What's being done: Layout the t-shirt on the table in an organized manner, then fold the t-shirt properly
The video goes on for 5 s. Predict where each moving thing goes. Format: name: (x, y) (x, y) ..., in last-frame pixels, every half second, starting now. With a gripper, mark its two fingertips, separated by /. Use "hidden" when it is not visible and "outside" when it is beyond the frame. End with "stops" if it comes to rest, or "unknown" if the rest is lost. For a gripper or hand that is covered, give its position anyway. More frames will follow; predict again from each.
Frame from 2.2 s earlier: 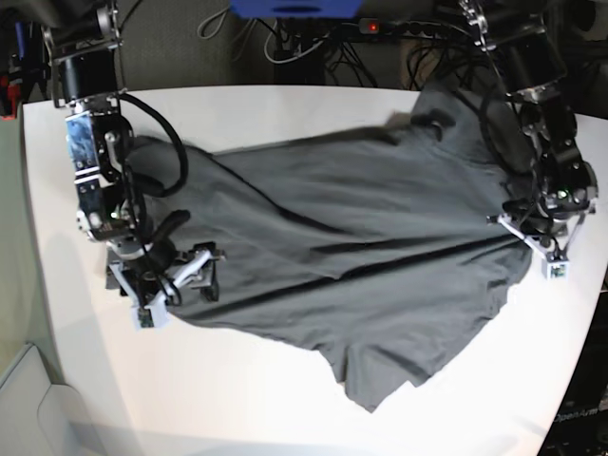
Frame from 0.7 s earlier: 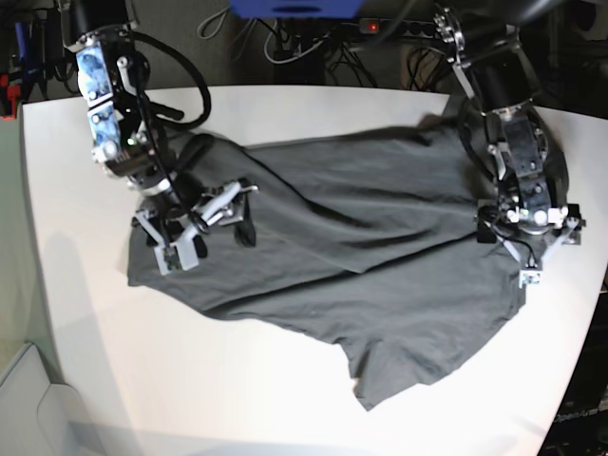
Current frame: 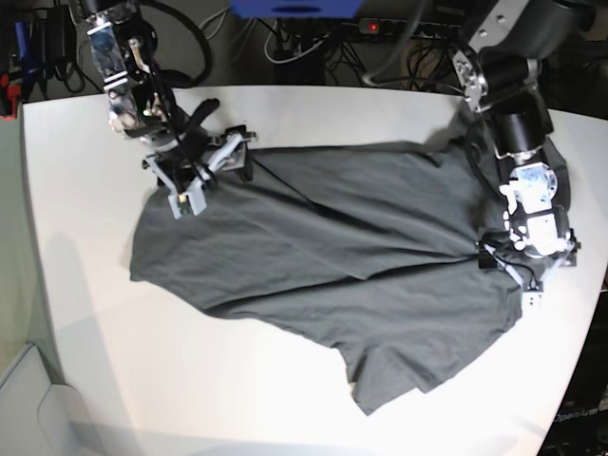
dark grey t-shirt: (369, 247) (370, 250) (372, 254) (373, 255) (375, 255) (376, 255) (388, 264) stops
robot's left gripper: (543, 257)/(495, 256) (540, 242)/(487, 237) (524, 219)/(473, 214) (523, 224)/(473, 219) (522, 224)/(472, 219) (523, 224)/(473, 219) (523, 222)/(473, 217) (523, 220)/(473, 215) stops
robot's right gripper: (250, 174)/(213, 181) (239, 232)/(202, 237) (192, 205)/(154, 202) (172, 180)/(137, 175) (200, 171)/(165, 171) (184, 224)/(183, 224) (204, 321)/(202, 321) (261, 352)/(231, 362) (225, 269)/(190, 278) (216, 256)/(183, 260) (219, 270)/(185, 274)

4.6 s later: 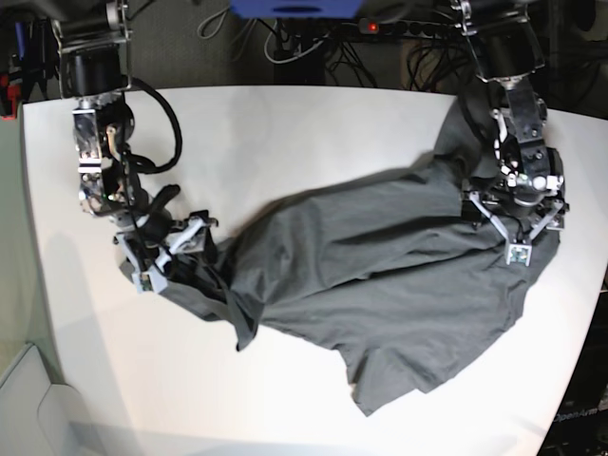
dark grey t-shirt: (388, 267) (388, 267) (388, 267) (386, 265) (376, 256) (360, 239) (343, 223) stops
robot's left gripper: (527, 220)/(477, 214) (527, 220)/(477, 214) (527, 220)/(478, 214) (528, 220)/(478, 214) (528, 223)/(479, 217) (541, 224)/(491, 217) (546, 240)/(496, 227) (545, 255)/(495, 235) (553, 256)/(504, 235) (538, 207)/(503, 193) (552, 142)/(552, 142)
robot's right gripper: (215, 257)/(182, 261) (218, 271)/(185, 274) (214, 264)/(197, 265) (206, 228)/(205, 228) (177, 157)/(176, 157) (196, 62)/(195, 63) (229, 23)/(228, 24) (275, 23)/(271, 26) (239, 43)/(217, 57) (194, 187)/(182, 193) (237, 245)/(236, 245)

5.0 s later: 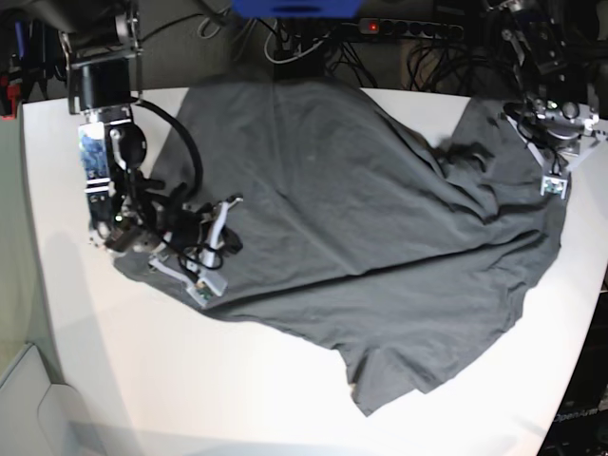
dark grey t-shirt: (341, 222) (339, 223) (337, 224) (333, 226) (332, 226) (331, 227) (331, 227) (329, 228) (326, 229) (335, 230) (350, 233)
robot's left gripper: (552, 142)/(552, 142) (537, 140)/(537, 140) (549, 170)/(549, 170) (566, 193)/(566, 193) (585, 218)/(584, 217) outside/(583, 210) (580, 190)/(544, 190) (561, 189)/(526, 190) (545, 224)/(513, 228) (539, 250)/(507, 257) (531, 268)/(498, 276)
robot's right gripper: (237, 245)/(236, 245) (250, 251)/(249, 252) (213, 260)/(212, 261) (209, 274)/(207, 275) (217, 303)/(205, 312) (244, 342)/(225, 350) (271, 319)/(249, 331) (256, 308)/(232, 321) (256, 286)/(233, 299) (244, 267)/(220, 278) (316, 220)/(294, 240)

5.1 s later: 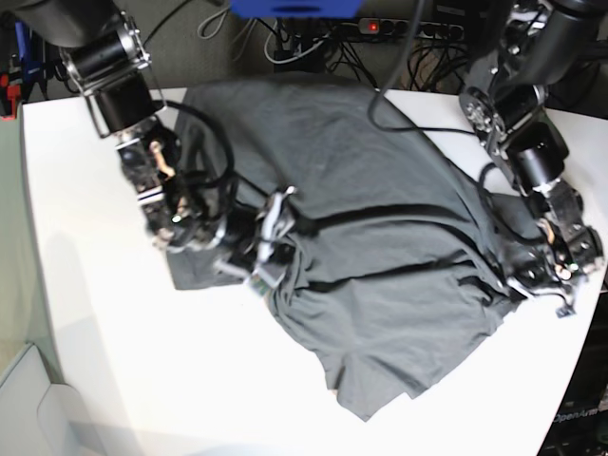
dark grey t-shirt: (353, 234) (354, 235) (355, 235) (355, 235) (355, 235) (389, 237) (399, 230) (409, 223) (406, 222) (399, 223) (370, 230)
robot's left gripper: (546, 279)/(512, 287) (563, 251)/(526, 258) (445, 222)/(405, 214) (332, 176)/(329, 175) (296, 151)/(296, 151) (423, 154)/(423, 154) (507, 179)/(507, 179) (531, 181)/(531, 181) (520, 187)/(520, 187) (525, 168)/(525, 168) (525, 169)/(524, 169)
robot's right gripper: (314, 231)/(292, 253) (207, 262)/(181, 276) (195, 214)/(168, 228) (178, 234)/(150, 247) (168, 236)/(140, 247) (179, 238)/(151, 249) (219, 243)/(191, 258) (313, 290)/(312, 291) (362, 310)/(361, 311) (339, 285)/(338, 285) (248, 307)/(246, 306)

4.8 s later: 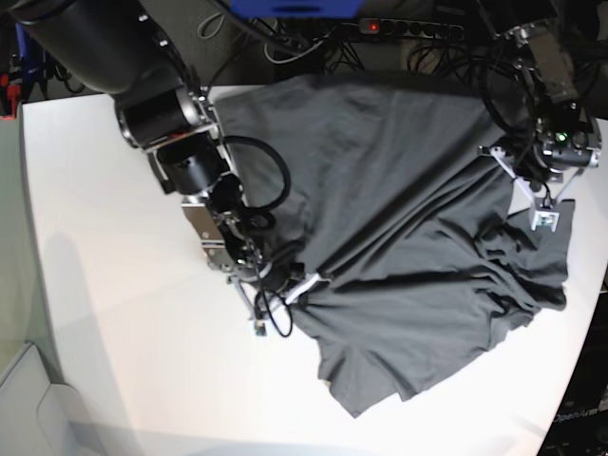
dark grey t-shirt: (394, 224) (335, 238) (326, 240) (326, 241) (368, 242) (396, 232) (406, 231) (405, 231) (404, 231) (385, 240) (362, 250)
robot's left gripper: (525, 169)/(524, 169) (493, 172)/(492, 172) (354, 147)/(354, 147) (373, 146)/(373, 145) (499, 159)/(499, 159) (535, 185)/(534, 185) (590, 213)/(590, 213) (526, 181)/(526, 181) (510, 168)/(510, 168) (520, 175)/(520, 175) (522, 194)/(522, 194)
robot's right gripper: (304, 294)/(303, 294) (214, 304)/(213, 304) (215, 303)/(213, 303) (215, 303)/(214, 303) (225, 281)/(224, 281) (311, 203)/(309, 204) (307, 219)/(306, 220) (280, 293)/(278, 293) (271, 313)/(270, 313) (215, 306)/(213, 306) (155, 278)/(154, 278)

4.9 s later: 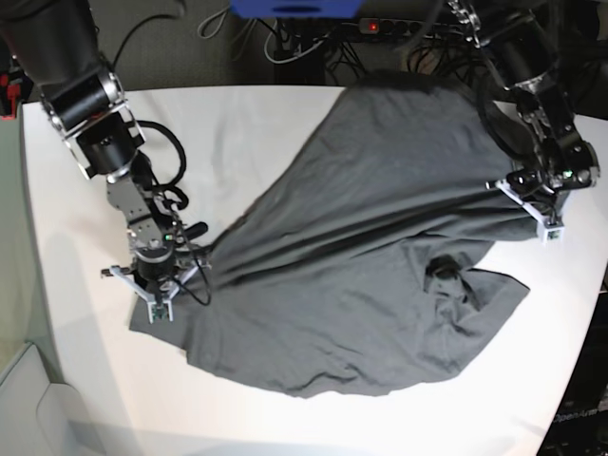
dark grey t-shirt: (366, 250) (349, 250) (345, 251) (345, 251) (345, 251) (341, 252) (330, 256) (325, 237) (327, 227) (328, 225) (329, 220)
robot's left gripper: (521, 188)/(520, 188) (521, 247)/(520, 247) (430, 222)/(429, 222) (429, 179)/(428, 179) (424, 179)/(424, 179) (429, 180)/(429, 180) (460, 198)/(459, 198) (511, 234)/(510, 234) (511, 232)/(511, 232) (448, 179)/(448, 179) (498, 185)/(498, 185)
robot's right gripper: (161, 284)/(160, 284) (147, 266)/(146, 266) (150, 256)/(149, 256) (216, 345)/(214, 344) (288, 326)/(286, 326) (230, 316)/(229, 316) (167, 293)/(166, 293) (189, 235)/(188, 234) (194, 222)/(193, 222) (171, 249)/(169, 249) (168, 246)/(167, 246)

